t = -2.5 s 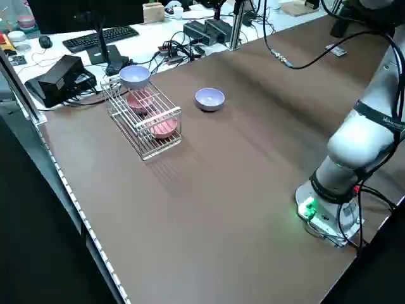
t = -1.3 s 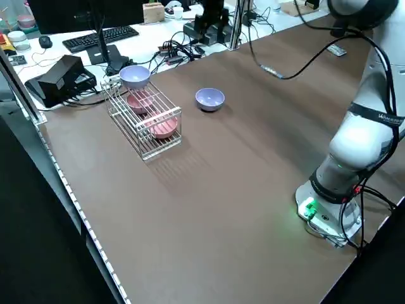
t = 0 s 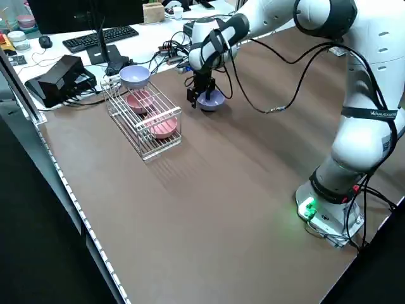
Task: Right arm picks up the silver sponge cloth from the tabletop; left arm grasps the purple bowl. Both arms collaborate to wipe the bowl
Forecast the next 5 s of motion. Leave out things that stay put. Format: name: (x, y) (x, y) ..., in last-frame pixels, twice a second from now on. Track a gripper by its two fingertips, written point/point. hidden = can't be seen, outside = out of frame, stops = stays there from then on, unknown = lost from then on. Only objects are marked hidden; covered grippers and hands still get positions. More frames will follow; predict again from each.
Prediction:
purple bowl: (210, 100) (213, 98) (215, 95) (224, 89) (256, 67) (273, 68) (289, 70) (300, 71) stops
silver sponge cloth: (337, 50) (337, 50) (337, 50) (337, 50) (337, 50) hidden hidden hidden hidden (305, 68) (303, 69)
left gripper: (194, 108)/(208, 99) (198, 104)/(208, 98) (203, 100)/(209, 96) (213, 93)/(215, 90) (246, 73)/(248, 70) (263, 74)/(265, 72) (281, 76)/(283, 73) (292, 77)/(294, 74) stops

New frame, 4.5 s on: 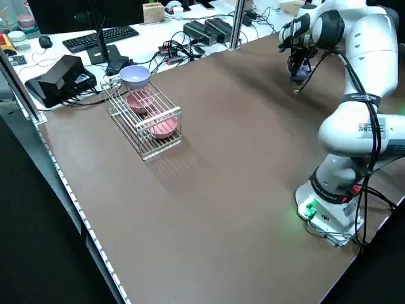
purple bowl: (301, 72) (299, 71) (299, 71) (299, 71) (299, 70) (299, 70) (299, 70) (299, 70) (297, 69) (290, 67) (272, 62)
silver sponge cloth: (305, 68) (303, 69) (301, 69) (301, 69) (302, 68) (303, 68) (307, 64) (310, 61) (313, 60) hidden hidden
left gripper: (292, 77)/(294, 75) (292, 77)/(294, 74) (292, 77)/(294, 74) (292, 76)/(293, 74) (291, 76)/(293, 73) (291, 76)/(293, 73) (291, 76)/(293, 73) (291, 76)/(293, 73) (289, 74)/(291, 72) (284, 72)/(286, 69) (263, 65)/(265, 62)
right gripper: (303, 67)/(306, 66) (301, 69)/(304, 68) (299, 69)/(303, 68) (299, 69)/(302, 68) (301, 68)/(304, 66) (301, 67)/(304, 66) (305, 64)/(308, 63) (308, 61)/(312, 60) (311, 60)/(314, 58) outside outside

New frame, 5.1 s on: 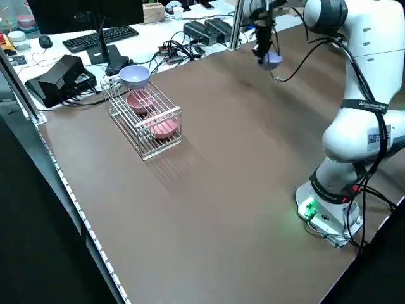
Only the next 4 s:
purple bowl: (270, 61) (246, 79) (223, 97) (223, 98) stops
left gripper: (260, 64)/(263, 61) (236, 81)/(239, 79) (211, 98)/(215, 96) (206, 94)/(215, 91) (201, 91)/(215, 87) (197, 86)/(214, 81) (194, 62)/(214, 59) (198, 42)/(219, 38) (206, 23)/(227, 18)

